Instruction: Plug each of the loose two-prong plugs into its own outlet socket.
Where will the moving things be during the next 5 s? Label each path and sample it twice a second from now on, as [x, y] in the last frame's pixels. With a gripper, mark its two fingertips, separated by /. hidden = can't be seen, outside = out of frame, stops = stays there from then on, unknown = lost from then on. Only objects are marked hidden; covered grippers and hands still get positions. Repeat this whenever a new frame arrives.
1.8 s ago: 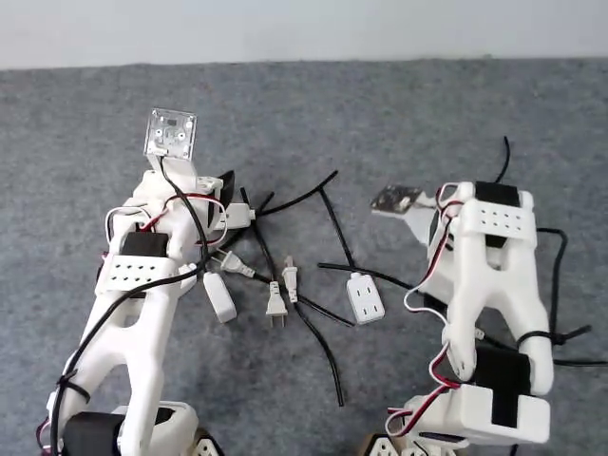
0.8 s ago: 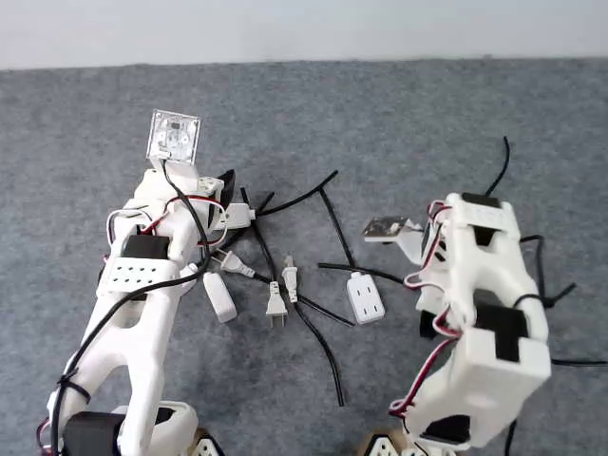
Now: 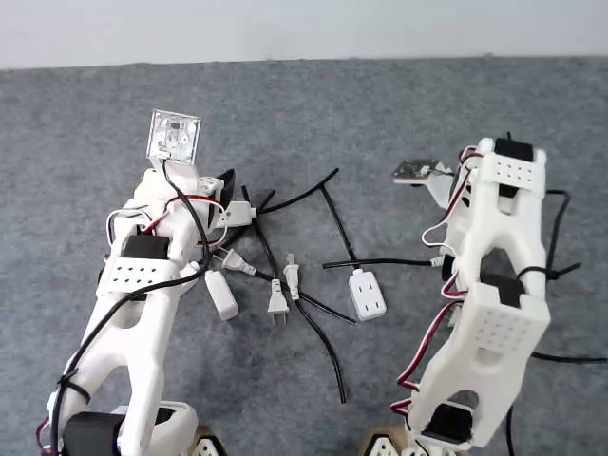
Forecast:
white two-prong plug with black cord: [451, 262] [446, 250] [440, 238] [441, 241] [441, 241] [443, 237] [443, 229] [431, 193] [385, 133] [345, 77] [305, 73]
white outlet socket with curved black cord: [474, 213] [475, 209] [477, 204] stops
left gripper: [183, 168]/[234, 169] [183, 168]/[234, 169] [183, 168]/[234, 169] [187, 168]/[237, 169] [187, 168]/[237, 170] [187, 168]/[237, 170] [187, 169]/[238, 170] [188, 170]/[238, 172] [199, 164]/[250, 169] [256, 134]/[309, 152] [263, 94]/[316, 123]
right gripper: [452, 270]/[455, 253] [447, 258]/[451, 242] [441, 246]/[447, 231] [440, 249]/[446, 234] [440, 249]/[446, 234] [441, 245]/[448, 231] [440, 236]/[449, 222] [428, 201]/[437, 186] [379, 141]/[394, 128] [337, 85]/[355, 76] [290, 71]/[311, 63]

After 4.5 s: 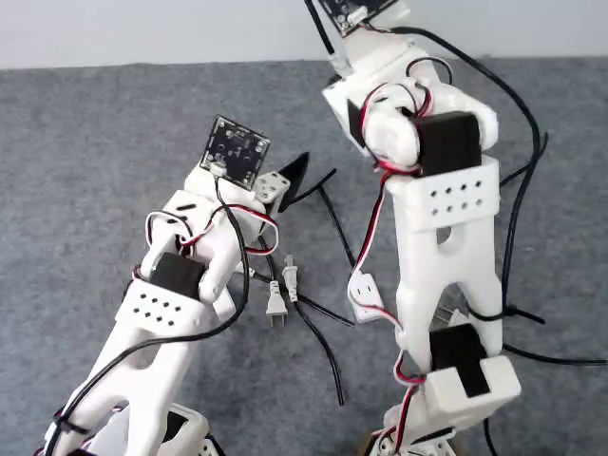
white two-prong plug with black cord: [345, 77] [305, 73] [287, 91] [295, 112] [315, 131] [323, 164] [330, 198] [343, 248] [359, 309] [362, 317] [366, 317]
left gripper: [256, 134]/[309, 152] [263, 94]/[316, 123] [266, 105]/[316, 151] [255, 105]/[303, 149] [238, 119]/[286, 152] [212, 140]/[260, 162] [186, 161]/[235, 172] [180, 171]/[228, 178] [187, 175]/[235, 182] stops
right gripper: [337, 85]/[355, 76] [290, 71]/[311, 63] [272, 90]/[293, 79] [274, 108]/[299, 97] [287, 123]/[316, 115] [303, 160]/[327, 152] [319, 196]/[338, 189] [335, 247]/[351, 240] [351, 308]/[367, 301] [353, 317]/[369, 311] [357, 317]/[373, 310]

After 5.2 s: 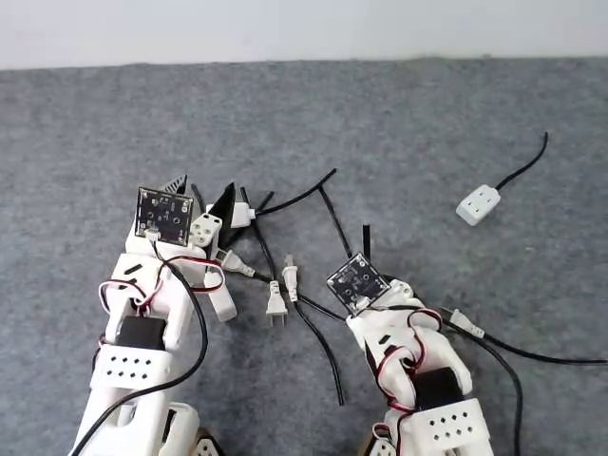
white two-prong plug with black cord: [368, 315] [362, 315] [358, 317] [357, 323] [358, 329] [359, 331] [366, 311] [378, 292] [378, 298] [374, 305] [373, 307]
white outlet socket with straight black cord: [365, 297] [366, 297] [366, 297] [368, 298] [375, 300] [379, 301] stops
right gripper: [359, 315]/[375, 309] [354, 315]/[370, 308] [350, 318]/[366, 310] [350, 324]/[366, 317] [350, 329]/[366, 323] [351, 329]/[368, 323] [355, 294]/[380, 271] [365, 272]/[394, 244] [367, 287]/[391, 266] [363, 297]/[384, 277] [360, 297]/[379, 276]

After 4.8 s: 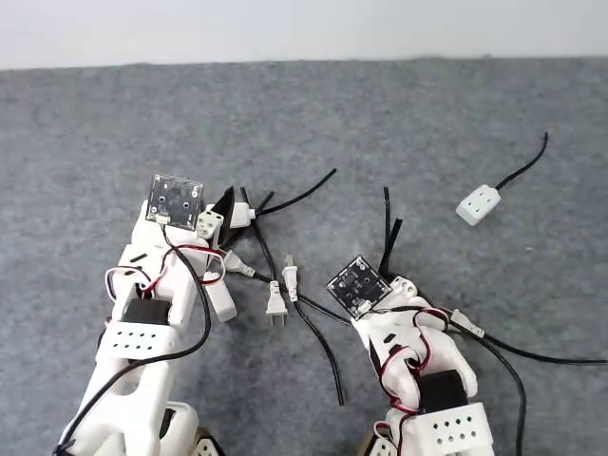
white two-prong plug with black cord: [373, 306] [373, 308] [374, 309] [382, 321] [392, 313] [406, 302] [414, 301] [420, 309] [426, 315] [421, 320] [417, 317]
white outlet socket with straight black cord: [381, 300] [382, 301] [383, 302] [390, 310] [397, 311] [409, 308] [415, 307] [417, 307] [422, 308] [422, 311] [415, 310]
right gripper: [362, 297]/[382, 276] [358, 297]/[374, 276] [359, 299]/[375, 277] [372, 319]/[387, 307] [384, 309]/[400, 298] [383, 284]/[402, 262] [386, 282]/[422, 249] [400, 302]/[429, 276] [415, 316]/[437, 297] [414, 324]/[431, 310] [411, 323]/[426, 312]

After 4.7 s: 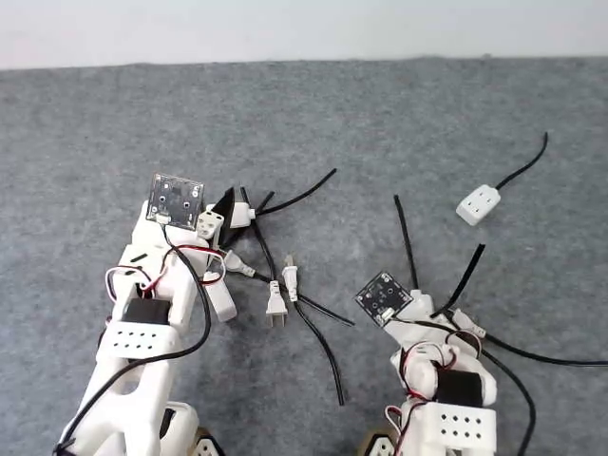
white two-prong plug with black cord: [416, 322] [418, 314] [420, 306] [410, 309] [395, 310] [406, 301] [416, 294] [424, 290] [433, 285] [436, 272] [416, 288]
white outlet socket with straight black cord: [419, 313] [412, 308] [404, 302] [402, 301] [402, 300] [407, 295] [412, 291] [415, 287] [418, 283] [409, 282] [409, 282]
right gripper: [409, 328]/[425, 315] [412, 320]/[427, 309] [415, 311]/[430, 302] [404, 313]/[420, 305] [389, 317]/[404, 308] [397, 309]/[414, 300] [407, 301]/[427, 294] [421, 295]/[443, 292] [434, 288]/[460, 290] [421, 287]/[450, 280] [396, 297]/[428, 282]

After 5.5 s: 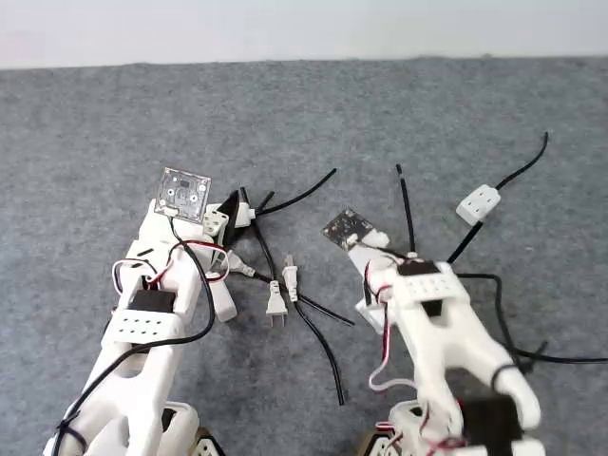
white two-prong plug with black cord: [425, 284] [489, 255] [537, 231] [535, 232] [538, 225] [555, 197] [561, 185] stops
white outlet socket with straight black cord: [413, 278] [464, 253] [500, 235] [498, 235] [503, 222] [530, 203] [540, 196] stops
white outlet socket with curved black cord: [478, 204] [479, 203] [482, 199] [482, 199] [487, 194] [506, 174] [513, 167] stops
right gripper: [400, 294]/[432, 273] [456, 260]/[487, 252] [497, 235]/[527, 237] [494, 235]/[524, 234] [497, 225]/[527, 226] [520, 203]/[550, 207] [527, 196]/[557, 200] [520, 203]/[551, 205] [498, 223]/[530, 223] [475, 243]/[509, 240] [458, 254]/[493, 251]

